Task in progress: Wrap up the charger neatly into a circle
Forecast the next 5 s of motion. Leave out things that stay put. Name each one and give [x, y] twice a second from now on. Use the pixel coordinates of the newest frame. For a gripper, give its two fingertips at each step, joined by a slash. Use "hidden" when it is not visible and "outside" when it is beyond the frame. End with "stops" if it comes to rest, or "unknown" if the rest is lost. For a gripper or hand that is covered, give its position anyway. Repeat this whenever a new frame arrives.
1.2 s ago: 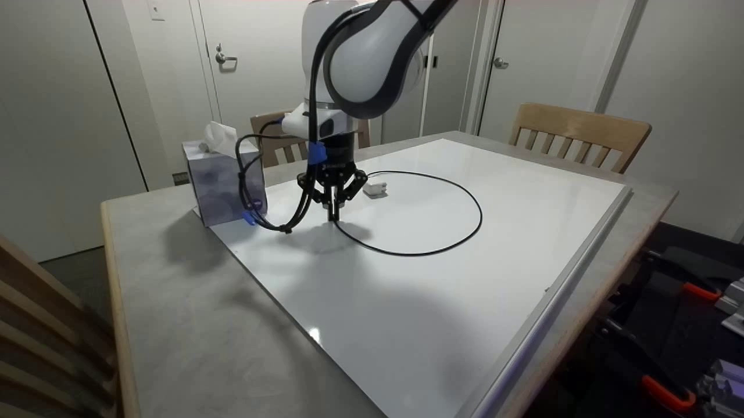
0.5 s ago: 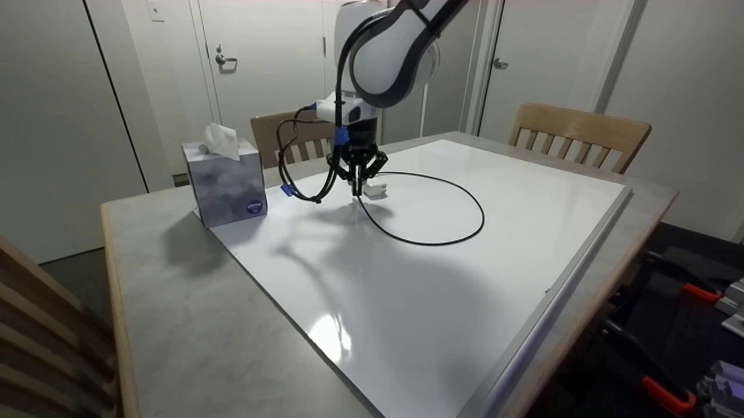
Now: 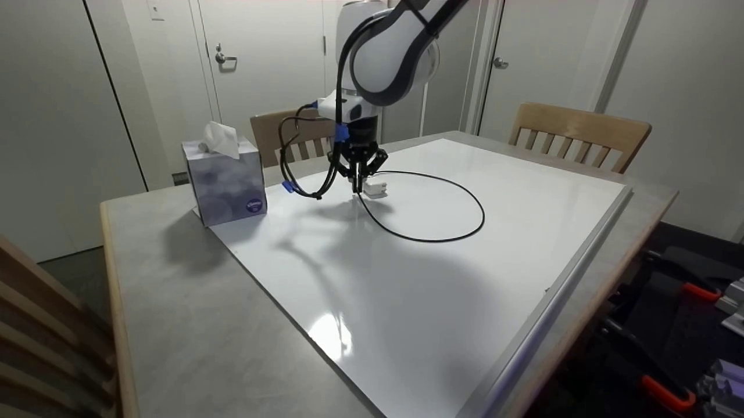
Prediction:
gripper: [355, 192]/[357, 191] [353, 189]/[356, 189] [361, 165]/[363, 165] [357, 152]/[359, 152] [353, 149]/[355, 149] [345, 154]/[348, 154] [344, 162]/[346, 162] [354, 170]/[356, 171] [358, 169]/[361, 170] [380, 166]/[382, 167] [394, 169]/[396, 170]

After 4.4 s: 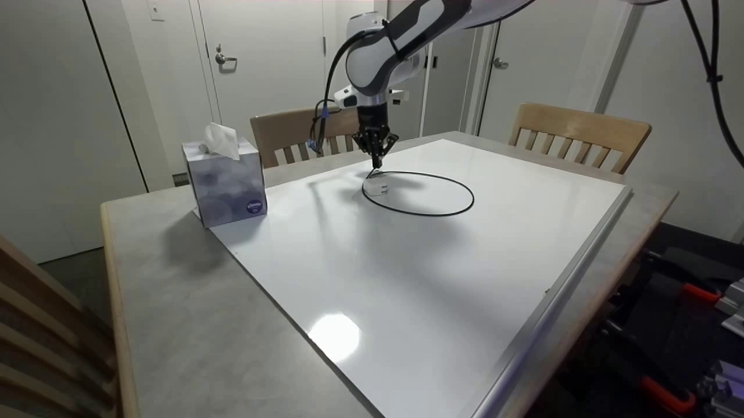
white charger with black cable: [413, 192] [414, 193] [416, 194] [418, 196] [420, 198] [422, 200] stops
gripper: [376, 167]/[378, 167] [392, 169]/[394, 169] [404, 171]/[406, 171] [420, 169]/[422, 169] [433, 166]/[435, 166] [447, 173]/[449, 172] [463, 182]/[465, 181] [460, 171]/[462, 171] [463, 156]/[465, 157] [467, 174]/[469, 174] [453, 178]/[461, 180]

